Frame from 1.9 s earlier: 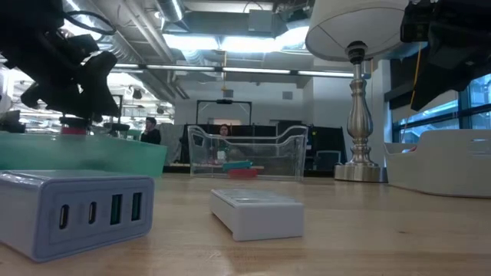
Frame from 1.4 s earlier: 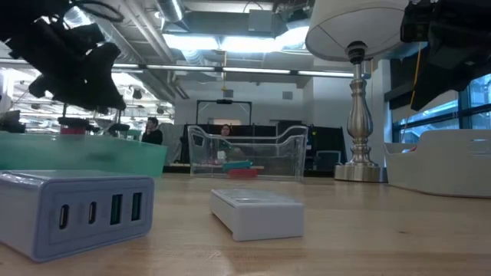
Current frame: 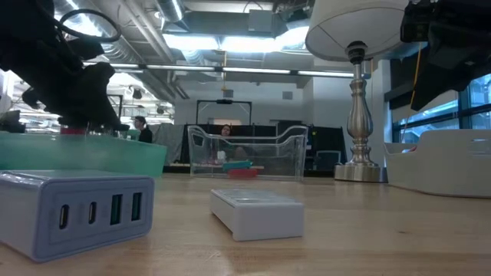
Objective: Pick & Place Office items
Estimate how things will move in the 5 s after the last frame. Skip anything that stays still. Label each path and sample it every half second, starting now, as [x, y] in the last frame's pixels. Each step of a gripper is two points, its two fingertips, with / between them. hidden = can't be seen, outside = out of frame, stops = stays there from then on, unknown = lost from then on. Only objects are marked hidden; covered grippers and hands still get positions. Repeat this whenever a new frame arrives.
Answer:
robot's left gripper: [103, 125]/[119, 125] [104, 111]/[120, 109] [135, 62]/[143, 50] [171, 35]/[161, 9] [166, 42]/outside [159, 41]/outside outside outside outside outside outside
robot's right gripper: [416, 91]/[413, 109] [416, 91]/[413, 109] [416, 91]/[413, 109] [416, 91]/[413, 108] [416, 91]/[413, 108] [359, 61]/[372, 85] [351, 76]/[364, 98] [347, 84]/[360, 102] stops

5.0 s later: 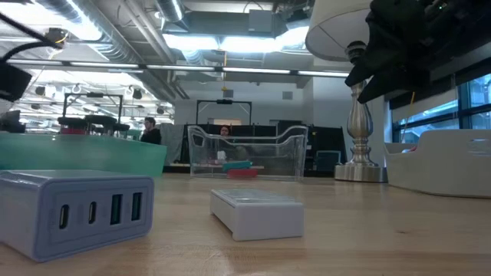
pink charger block: hidden hidden hidden hidden hidden [146, 91] [194, 87] [242, 83] [272, 81] [272, 82] [283, 80]
robot's left gripper: outside outside outside outside outside [166, 110]/[172, 96] [263, 91]/[272, 89] [270, 85]/[283, 83] [271, 87]/[284, 85] [270, 88]/[283, 86] [270, 86]/[286, 82]
robot's right gripper: [346, 84]/[358, 101] [344, 81]/[357, 100] [344, 81]/[357, 100] [344, 82]/[357, 100] [342, 78]/[355, 97] [347, 71]/[356, 97] [313, 31]/[325, 69] [279, 39]/[296, 75] [254, 65]/[278, 87] [259, 75]/[279, 89] [263, 77]/[271, 83]

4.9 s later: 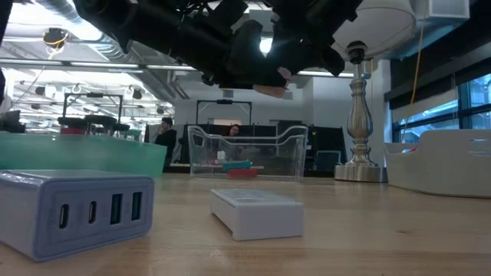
pink charger block: [272, 81] [330, 78] [437, 109] [460, 133] [463, 136] stops
lavender USB charger: [73, 213] [73, 213] [73, 213] [73, 213] [73, 213] [73, 213] [73, 213] [73, 213] [73, 213] [97, 184] [198, 62]
robot's left gripper: [270, 86]/[284, 83] [268, 88]/[286, 82] [264, 93]/[281, 87] [263, 94]/[279, 89] [265, 97]/[280, 89] [261, 100]/[229, 84] [205, 135]/[145, 114] [148, 126]/[20, 92] [124, 198]/outside [111, 215]/[11, 236] [226, 60]/[214, 58]
robot's right gripper: [263, 77]/[271, 83] [315, 80]/[321, 83] [420, 111]/[427, 110] [449, 140]/[458, 138] [442, 134]/[459, 130] [375, 58]/[391, 73] [344, 36]/[357, 66] [343, 49]/[355, 75] [342, 48]/[354, 74] [339, 48]/[352, 73] [332, 41]/[346, 69]

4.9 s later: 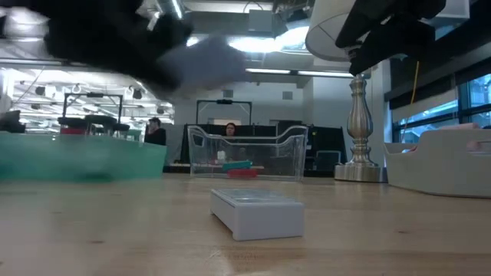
lavender USB charger: [193, 67] [216, 42] [238, 16] [252, 12] [257, 14] [336, 43] [403, 81] [456, 112] [462, 120] [463, 137] hidden
robot's left gripper: [203, 94]/[173, 94] [229, 30]/[238, 36] [236, 20]/[245, 26] [244, 20]/[254, 27] [249, 19]/[260, 27] [220, 10]/[240, 18] [211, 10]/[231, 19] [211, 11]/[231, 20] [211, 12]/[231, 20] [211, 11]/[231, 19] [218, 8]/[236, 17]
robot's right gripper: [339, 48]/[351, 73] [285, 5]/[304, 40] outside/[273, 34] outside/[267, 31] [256, 8]/[263, 22] [320, 37]/[327, 46] [412, 90]/[421, 92] [449, 111]/[452, 109] [454, 116]/[448, 115] [454, 131]/[448, 126] [455, 107]/[449, 99]

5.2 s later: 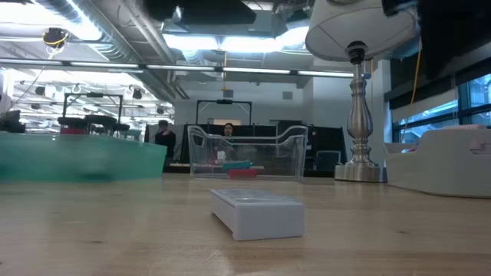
flat white box: [256, 214] [256, 214] [256, 214] [249, 215] [251, 138] [257, 82] [252, 123] [252, 158] [253, 169] [254, 173] [254, 173]
small teal item: [237, 165] [237, 165] [237, 165] hidden [237, 165] [237, 165] [237, 165] [235, 165] [230, 166] [225, 167] [220, 167]
robot's left gripper: [246, 11]/[254, 18] [252, 53]/[195, 15] [293, 147]/[219, 138] [282, 218]/[200, 234] [280, 164]/[247, 168] [273, 73]/[267, 73] [255, 138]/[257, 138] [252, 156]/[253, 158] [253, 152]/[255, 154] [236, 80]/[240, 79] [181, 55]/[185, 47]
robot's right gripper: [432, 82]/[432, 78] [423, 57]/[426, 60] [423, 53]/[425, 59] [421, 52]/[423, 58] [421, 52]/[423, 58] [415, 51]/[417, 57] [397, 49]/[400, 51] [393, 49]/[395, 51] [392, 49]/[395, 51] [399, 51]/[398, 52] [401, 47]/[391, 50]

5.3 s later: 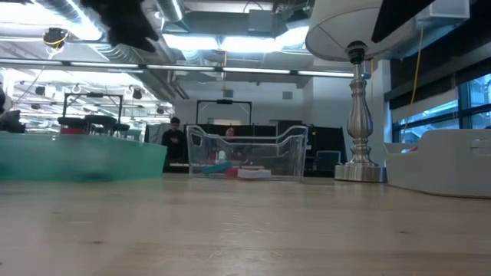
robot's left gripper: [157, 52]/[160, 42] [134, 48]/[134, 35] [123, 62]/[122, 49] [137, 85]/[137, 74] [138, 89]/[138, 78] stops
robot's right gripper: [377, 40]/[374, 41] [377, 74]/[378, 72] [388, 99]/[388, 101] [395, 116]/[393, 122] [396, 116]/[389, 126] [404, 107]/[392, 120] [404, 93]/[391, 108] [389, 94]/[388, 107] [402, 92]/[390, 109] stops

